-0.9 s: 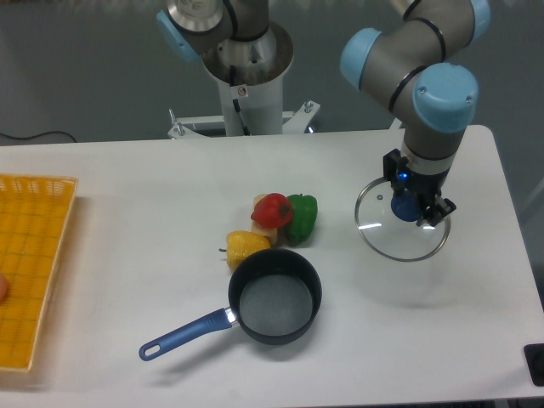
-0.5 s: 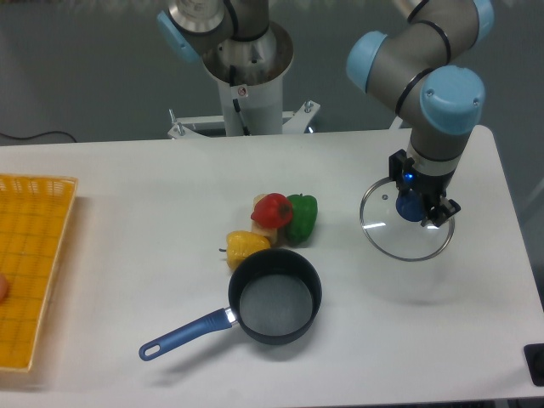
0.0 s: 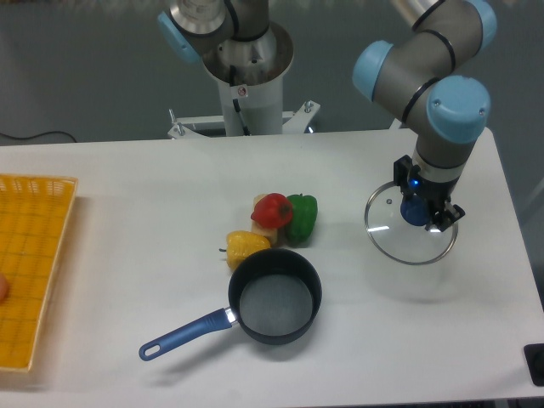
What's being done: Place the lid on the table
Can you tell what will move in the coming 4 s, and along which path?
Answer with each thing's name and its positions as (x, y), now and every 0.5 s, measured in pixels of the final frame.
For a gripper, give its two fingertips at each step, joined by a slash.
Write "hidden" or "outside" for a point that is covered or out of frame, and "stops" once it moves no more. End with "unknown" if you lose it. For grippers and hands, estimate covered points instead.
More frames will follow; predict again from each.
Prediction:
glass lid with blue knob: (411, 223) (418, 233) (423, 241) (424, 246) (422, 248) (421, 250) stops
gripper: (428, 225)/(407, 203) (433, 234)/(413, 213) (444, 246)/(423, 225) (442, 249)/(421, 229) (441, 252)/(420, 230) (439, 253)/(418, 232) (440, 255)/(418, 233) (446, 258)/(415, 227) (456, 257)/(423, 224)

